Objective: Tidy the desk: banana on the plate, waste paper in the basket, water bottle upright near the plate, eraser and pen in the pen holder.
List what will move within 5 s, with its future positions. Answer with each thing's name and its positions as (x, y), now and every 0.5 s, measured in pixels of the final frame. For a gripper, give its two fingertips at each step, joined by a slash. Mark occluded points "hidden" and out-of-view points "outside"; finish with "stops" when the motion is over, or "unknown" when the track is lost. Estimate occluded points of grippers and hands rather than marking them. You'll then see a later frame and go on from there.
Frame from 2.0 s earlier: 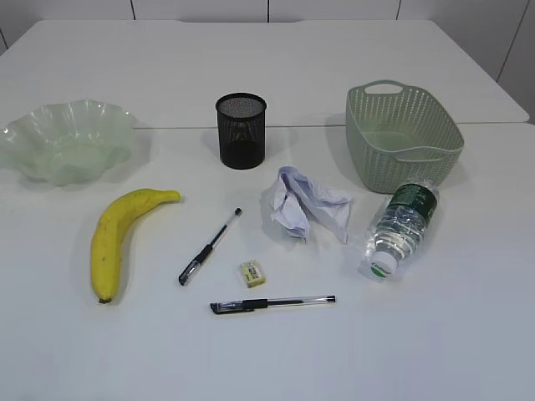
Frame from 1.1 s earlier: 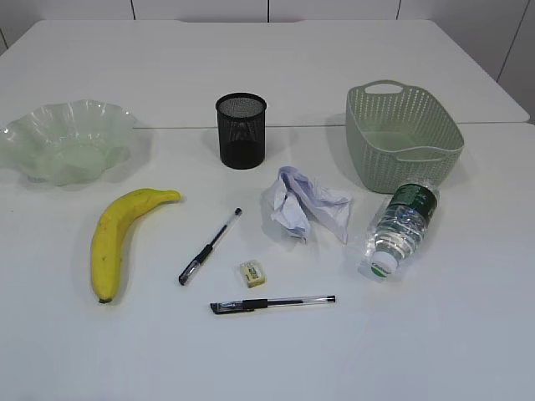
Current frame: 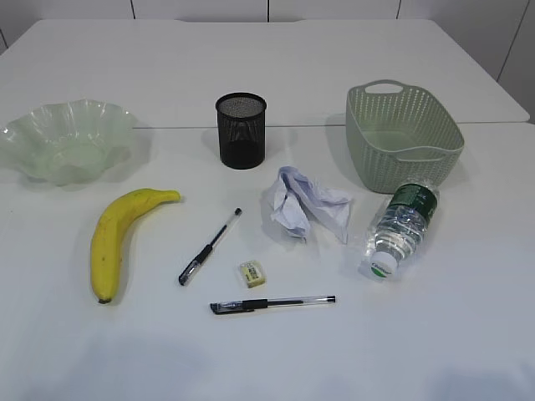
yellow banana: (116, 230) (116, 230) (116, 230) (116, 230) (116, 230) (116, 230) (116, 230) (116, 230) (116, 232) (114, 218) (108, 147)
robot's left gripper: outside outside outside/(42, 115) (73, 191)/(116, 193) (91, 224)/(128, 225) (104, 218)/(138, 219) (107, 231)/(141, 232) (107, 231)/(141, 232) (113, 236)/(136, 237) (116, 236)/(134, 236) (108, 147)/(127, 148)

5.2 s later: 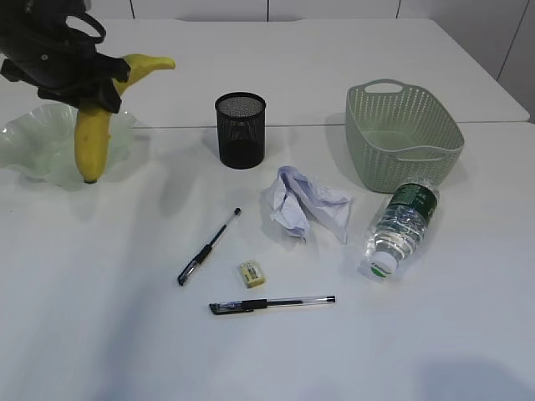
yellow banana: (104, 104) (90, 90) (76, 82) (68, 97) (70, 114) (66, 127) (57, 131) stops
robot's left gripper: (99, 104)/(117, 104) (49, 79)/(67, 75) (75, 82)/(90, 76) (65, 95)/(82, 86) (64, 96)/(84, 86) (64, 100)/(86, 88) (61, 103)/(82, 93) (40, 55)/(41, 54) (42, 43)/(42, 43) (37, 104)/(37, 104) outside

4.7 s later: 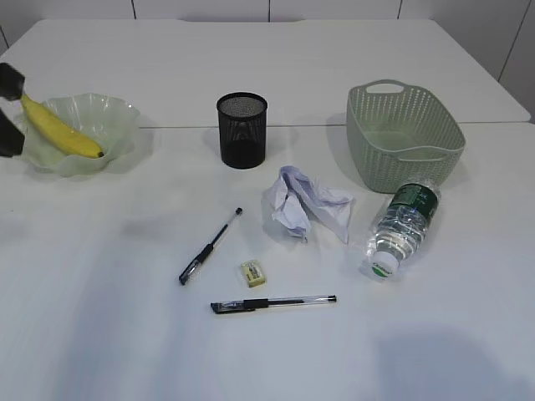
robot's left gripper: (18, 147)/(18, 147) outside outside outside outside outside outside outside outside outside outside
robot's right gripper: outside outside outside (506, 39)/outside (355, 83)/(399, 71) (308, 115)/(345, 106) (281, 153)/(317, 144) (282, 182)/(317, 170) (283, 184)/(318, 172) (278, 187)/(313, 176) (278, 208)/(311, 197)

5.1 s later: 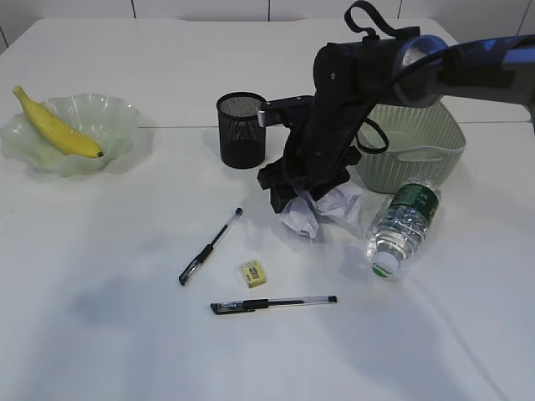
crumpled white paper: (318, 206) (313, 209) (313, 203) (316, 168) (336, 124) (394, 90) (417, 92) (408, 113) (398, 133) (394, 141) (394, 141)
robot's right gripper: (279, 208)/(311, 198) (290, 205)/(297, 203) (292, 198)/(294, 197) (293, 161)/(295, 161) (310, 108)/(312, 107) (361, 82)/(364, 81) (416, 52)/(418, 52) (393, 83)/(395, 83) (378, 88)/(401, 87) (374, 95)/(407, 93) (382, 62)/(417, 62)

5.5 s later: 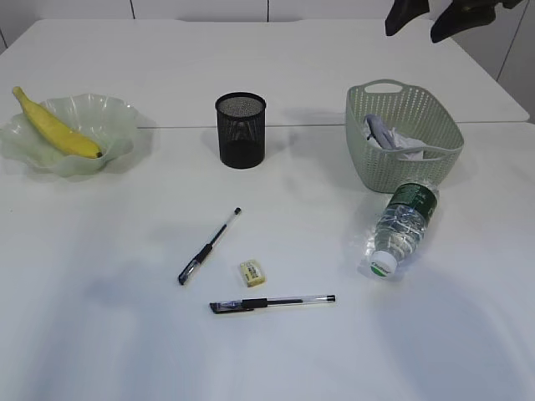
robot's right gripper: (390, 29)/(429, 34) (394, 101)/(438, 101) (447, 194)/(496, 192) (437, 174)/(488, 181) (389, 212)/(430, 216) (377, 228)/(417, 239) (379, 222)/(428, 235) (371, 231)/(419, 250) (373, 227)/(420, 244) (385, 225)/(431, 245) (380, 237)/(425, 257)

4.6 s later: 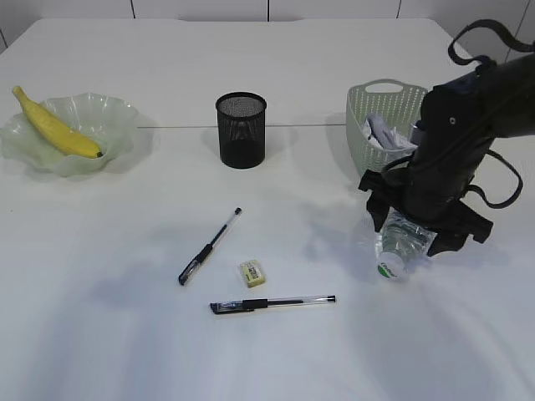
clear water bottle with green label: (411, 226) (410, 227) (411, 228) (413, 230) (421, 230) (426, 218) (427, 180) (413, 161) (385, 184) (351, 200) (318, 216)
robot's left gripper: outside outside outside outside outside outside outside outside outside (22, 89)/(37, 148) (88, 102)/(86, 194)
robot's right gripper: (383, 229)/(429, 249) (379, 239)/(425, 259) (384, 247)/(419, 262) (395, 255)/(421, 264) (416, 265)/(443, 266) (426, 252)/(453, 247) (439, 213)/(466, 205) (435, 207)/(458, 196) (418, 242)/(431, 221) (398, 255)/(406, 232) (372, 283)/(378, 254)

